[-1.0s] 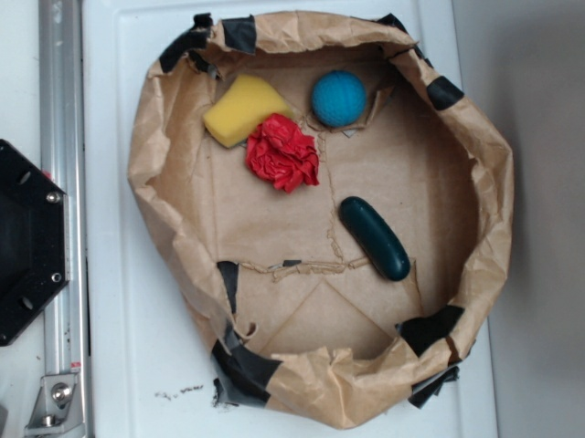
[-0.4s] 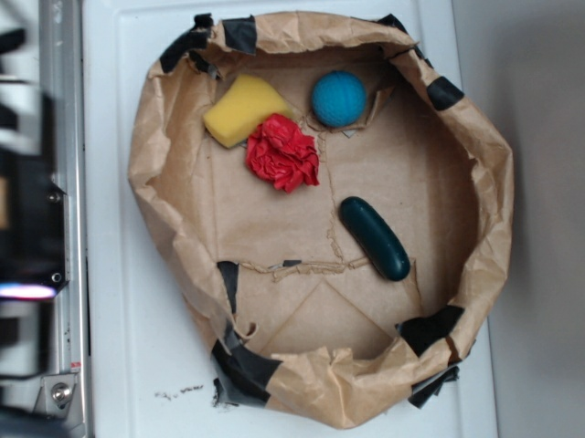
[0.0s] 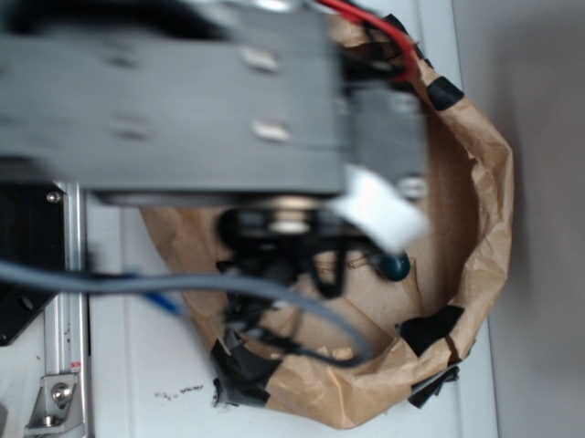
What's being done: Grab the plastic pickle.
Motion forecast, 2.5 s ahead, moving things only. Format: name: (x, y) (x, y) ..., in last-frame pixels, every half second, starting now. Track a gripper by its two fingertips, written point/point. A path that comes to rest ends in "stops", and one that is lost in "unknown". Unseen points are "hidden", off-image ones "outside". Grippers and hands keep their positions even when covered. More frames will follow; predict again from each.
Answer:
black robot gripper: (206, 141)/(334, 141) (307, 195)/(412, 195) (306, 192)/(402, 192) (342, 230)/(414, 238) (364, 213)/(405, 216) (381, 153)/(429, 154)

